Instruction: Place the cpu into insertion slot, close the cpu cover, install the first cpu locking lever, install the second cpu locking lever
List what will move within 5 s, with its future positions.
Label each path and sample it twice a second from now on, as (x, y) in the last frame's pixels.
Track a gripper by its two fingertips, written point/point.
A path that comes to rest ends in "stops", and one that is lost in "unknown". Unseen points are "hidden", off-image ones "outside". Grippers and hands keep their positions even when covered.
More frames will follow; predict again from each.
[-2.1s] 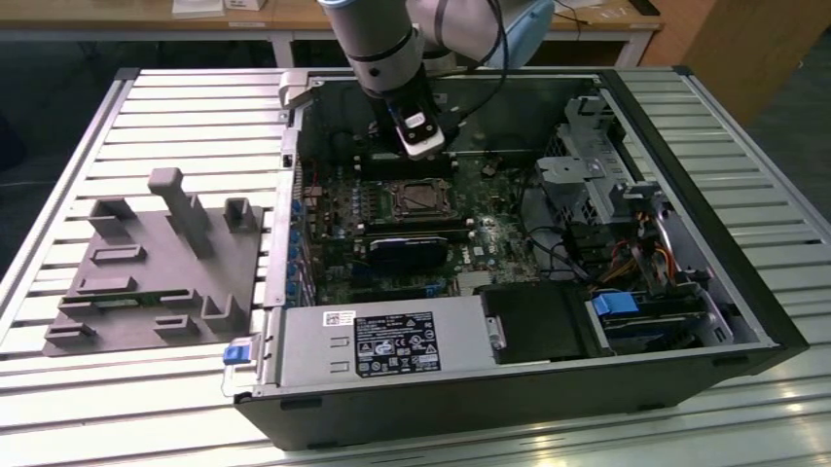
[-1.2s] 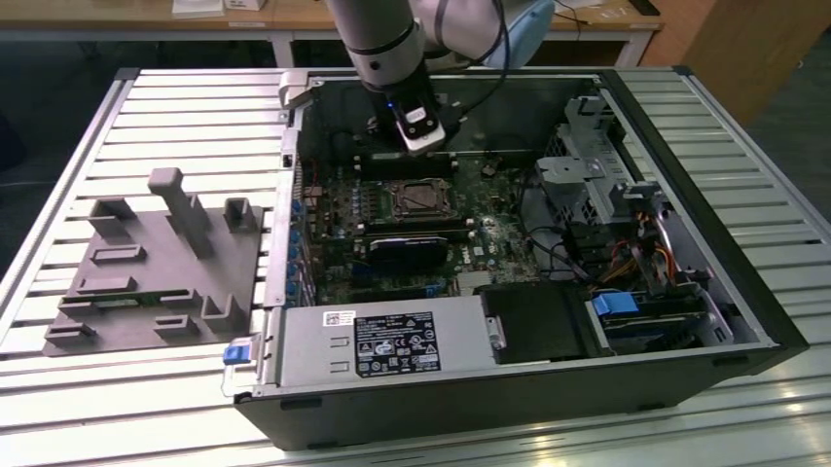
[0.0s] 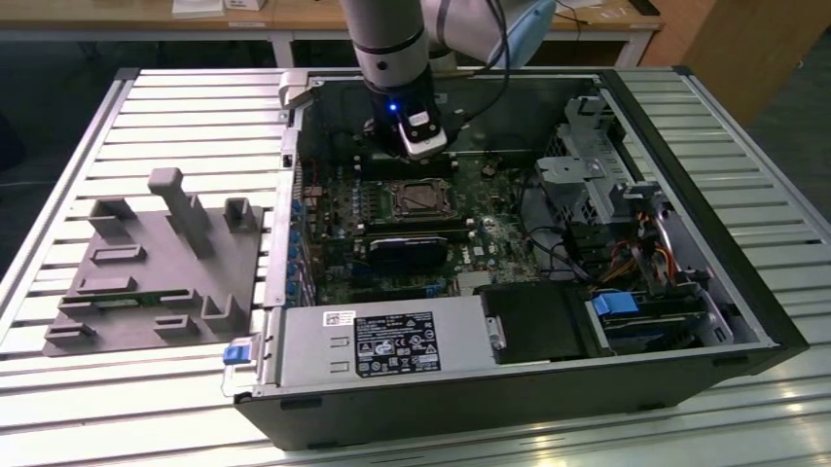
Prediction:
gripper: (421, 172)/(421, 172) (422, 176)/(422, 176) (423, 181)/(423, 181) (426, 185)/(426, 185) (426, 190)/(426, 190) (425, 195)/(425, 195) (425, 198)/(424, 198) (424, 197)/(424, 197) (425, 193)/(425, 193) (425, 186)/(425, 186) (425, 184)/(425, 184)

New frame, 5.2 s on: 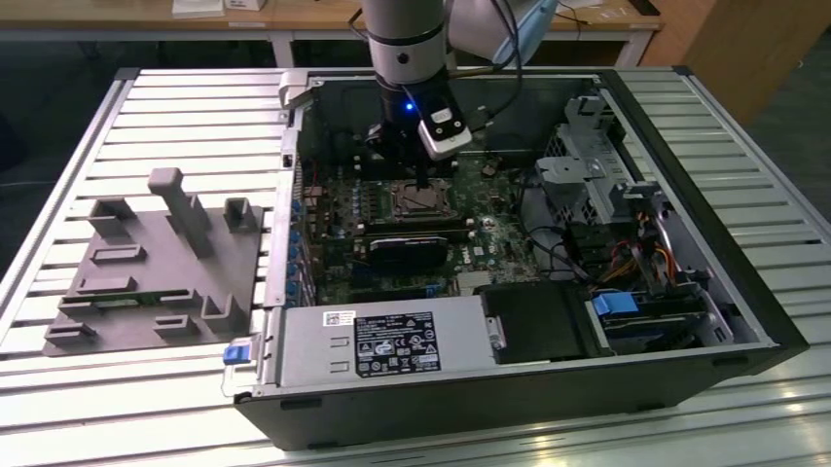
gripper: (425, 184)/(425, 184) (425, 184)/(425, 184) (426, 184)/(425, 184) (426, 188)/(426, 188) (427, 194)/(427, 194) (428, 200)/(428, 200) (429, 204)/(429, 204) (428, 205)/(428, 205) (424, 206)/(424, 206) (423, 206)/(423, 206) (415, 208)/(414, 208)

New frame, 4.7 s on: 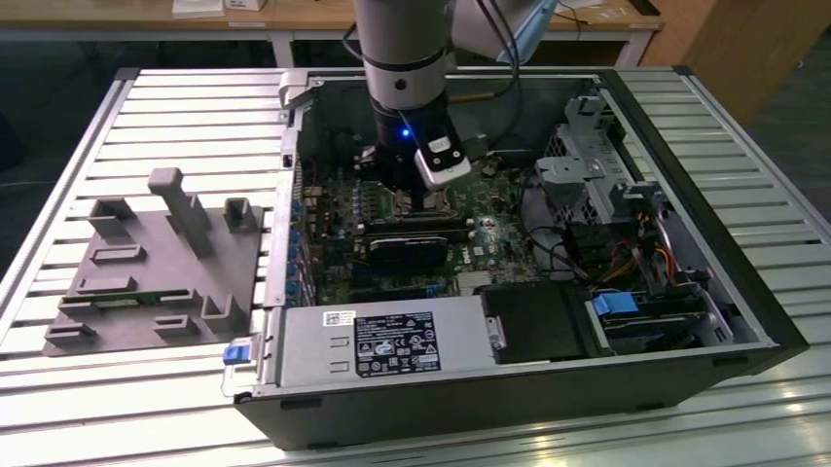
gripper: (420, 207)/(420, 207) (414, 208)/(414, 208) (414, 208)/(414, 208) (413, 208)/(413, 208) (412, 208)/(412, 208) (411, 209)/(411, 209) (410, 212)/(410, 212) stops

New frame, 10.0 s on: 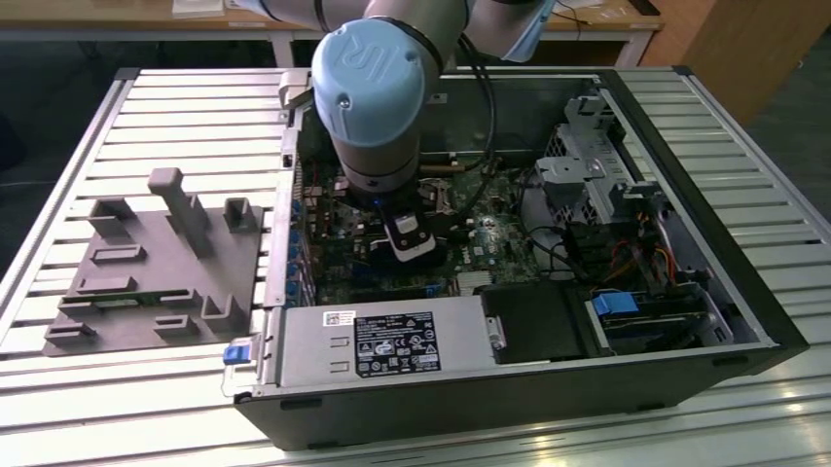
gripper: (391, 215)/(391, 215) (391, 218)/(391, 218) (391, 218)/(391, 218) (391, 215)/(391, 215) (391, 211)/(391, 211) (391, 208)/(391, 208) (392, 214)/(392, 214) (397, 216)/(397, 216) (407, 216)/(407, 216) (415, 216)/(415, 216) (418, 216)/(418, 216)

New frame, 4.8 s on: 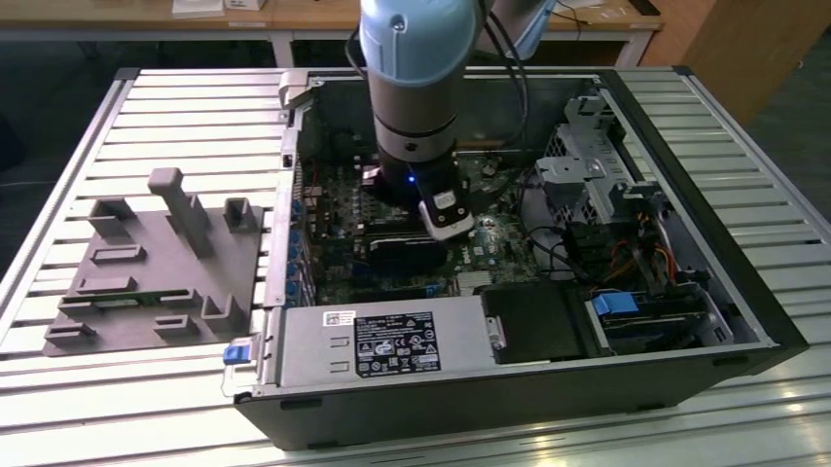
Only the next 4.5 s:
gripper: (417, 216)/(417, 216) (420, 218)/(420, 218) (423, 218)/(422, 218) (424, 211)/(424, 211) (424, 204)/(424, 204) (423, 198)/(423, 198) (423, 193)/(422, 193) (423, 190)/(423, 190) stops

